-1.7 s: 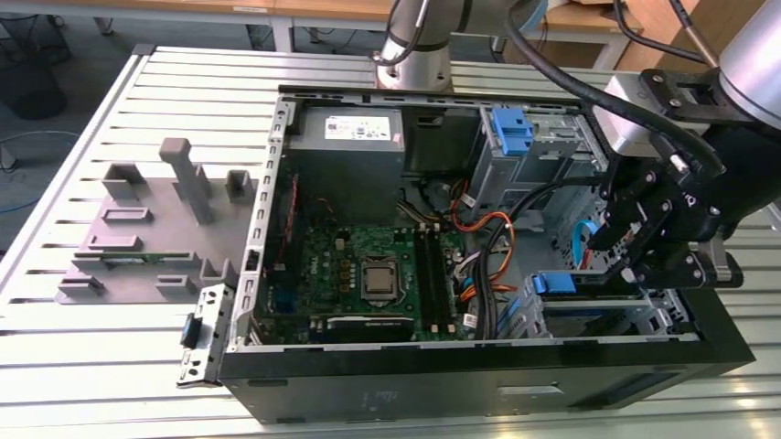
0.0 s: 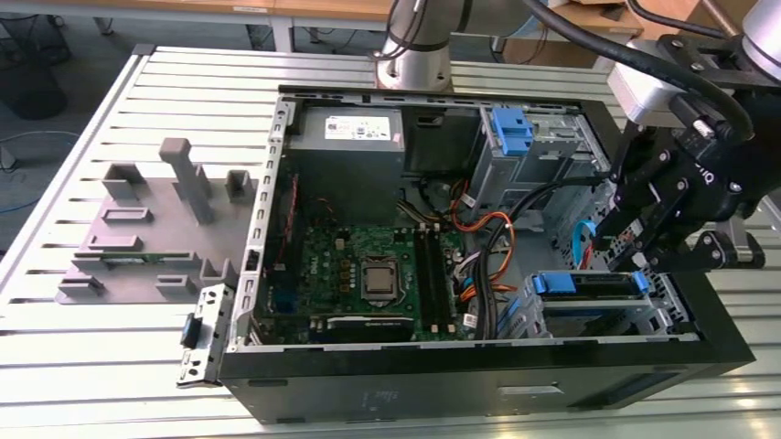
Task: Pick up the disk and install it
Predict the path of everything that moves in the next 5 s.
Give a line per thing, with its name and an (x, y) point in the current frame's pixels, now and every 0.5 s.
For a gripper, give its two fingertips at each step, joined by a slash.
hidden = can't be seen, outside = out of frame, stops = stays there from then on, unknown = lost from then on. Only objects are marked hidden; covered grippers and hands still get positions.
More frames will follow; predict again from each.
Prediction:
black robot gripper: (596, 235)/(611, 268) (593, 226)/(607, 260) (590, 220)/(604, 254) (588, 216)/(602, 250) (592, 219)/(605, 252) (593, 224)/(607, 257) (591, 229)/(605, 262) (589, 232)/(603, 265) stops

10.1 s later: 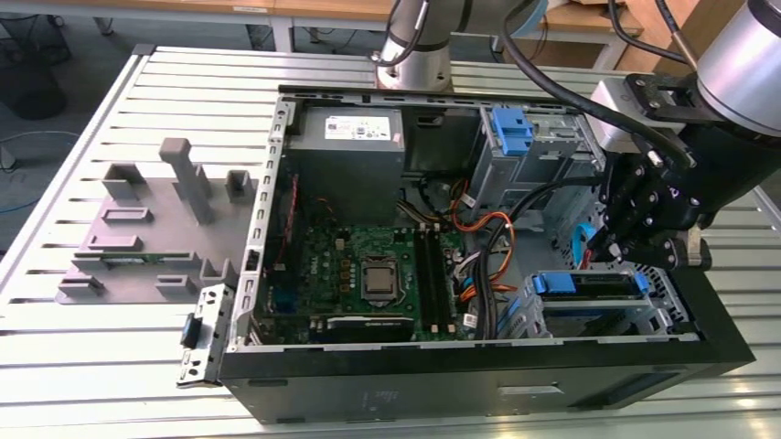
black robot gripper: (588, 248)/(592, 256) (588, 248)/(592, 256) (588, 248)/(591, 256) (585, 248)/(589, 256) (588, 250)/(591, 259) (591, 253)/(594, 261) (591, 255)/(595, 264) (592, 258)/(596, 266) stops

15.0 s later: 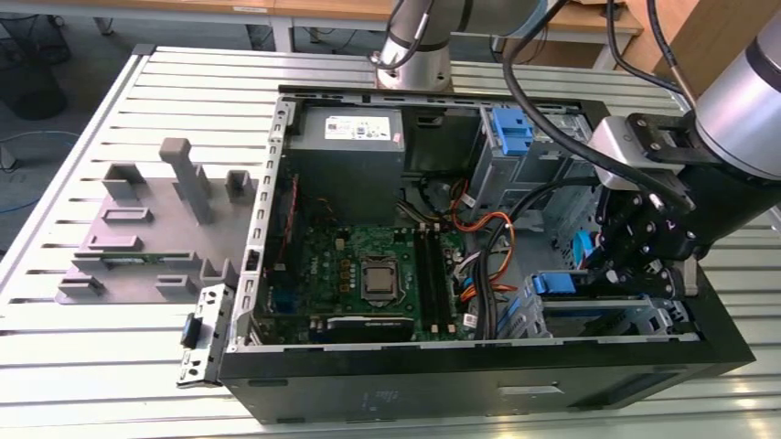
black robot gripper: (583, 270)/(587, 280) (589, 260)/(597, 277) (597, 254)/(604, 274) (602, 254)/(609, 274) (606, 254)/(613, 274) (608, 253)/(616, 274) (611, 250)/(619, 271) (614, 247)/(622, 268) (616, 244)/(625, 265) stops

